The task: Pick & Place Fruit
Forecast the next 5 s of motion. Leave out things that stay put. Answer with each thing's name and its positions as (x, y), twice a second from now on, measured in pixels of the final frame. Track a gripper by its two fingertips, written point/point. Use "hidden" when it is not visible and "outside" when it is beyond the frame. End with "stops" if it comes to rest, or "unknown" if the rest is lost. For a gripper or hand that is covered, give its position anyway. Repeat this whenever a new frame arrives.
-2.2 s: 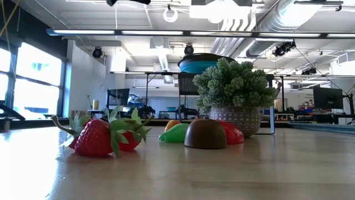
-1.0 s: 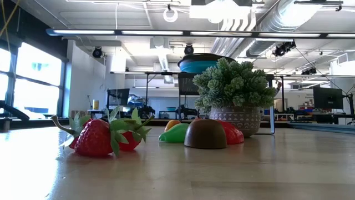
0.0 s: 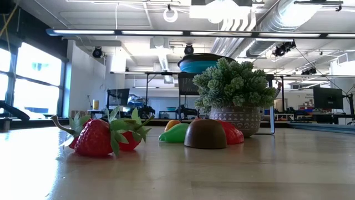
robot's left gripper: outside (33, 55)/(33, 55) (54, 60)/(54, 60) (48, 63)/(50, 60) (41, 71)/(57, 52) (40, 73)/(61, 48) (25, 90)/(44, 68) (29, 120)/(57, 100) (60, 120)/(90, 102) (50, 126)/(77, 109) (47, 134)/(74, 119)

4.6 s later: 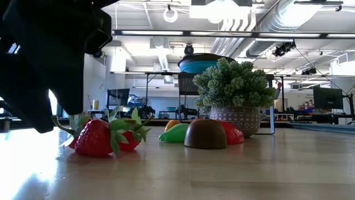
red toy strawberry with long stem: (83, 135) (83, 135) (84, 135) (85, 134) (80, 132) (83, 109) (105, 74) (139, 33) (155, 21) (168, 8) hidden
robot's left gripper: (49, 128)/(76, 111) (48, 134)/(73, 120) (64, 127)/(73, 123) (67, 125)/(68, 125) (62, 126)/(62, 125) (57, 109)/(57, 108) (89, 56)/(89, 56) (127, 31)/(127, 30) (145, 22)/(145, 22) (163, 7)/(163, 7) outside

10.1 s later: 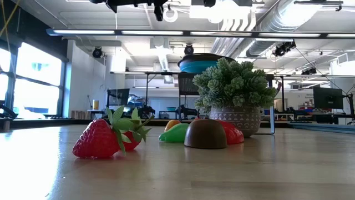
red toy strawberry with long stem: hidden hidden hidden hidden (207, 34) (212, 40) hidden hidden hidden hidden hidden
robot's left gripper: outside outside outside (178, 9)/outside (177, 11)/(177, 2) (177, 11)/(177, 2) (177, 12)/(177, 2) (177, 12)/(177, 3) (177, 12)/(177, 2) (176, 6)/outside outside
robot's right gripper: outside outside outside outside/(187, 1) (202, 36)/(205, 39) (206, 44)/(210, 46) (202, 58)/(206, 60) (202, 52)/(209, 55) (207, 12)/(209, 17) outside outside

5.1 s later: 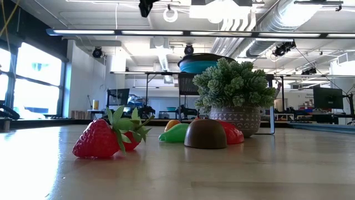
red toy strawberry with leafy top: (101, 138) (101, 138) (101, 138) (101, 138) (101, 138) (101, 138) (101, 138) (101, 138) (101, 138) (110, 137) (112, 138)
robot's left gripper: outside outside outside outside (118, 10)/outside (104, 67)/(108, 54) (92, 79)/(95, 64) (67, 130)/(68, 125) (77, 150)/(77, 148) (108, 154)/(112, 156) (114, 154)/(119, 156)

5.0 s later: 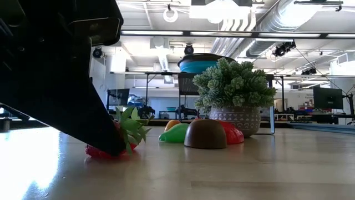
red toy strawberry with leafy top: (112, 138) (114, 137) (115, 137) hidden hidden hidden hidden (177, 3) stops
robot's left gripper: (114, 154)/(119, 156) (112, 158)/(114, 160) (105, 151)/(107, 149) (128, 57)/(134, 33) outside outside outside (183, 4)/outside stops

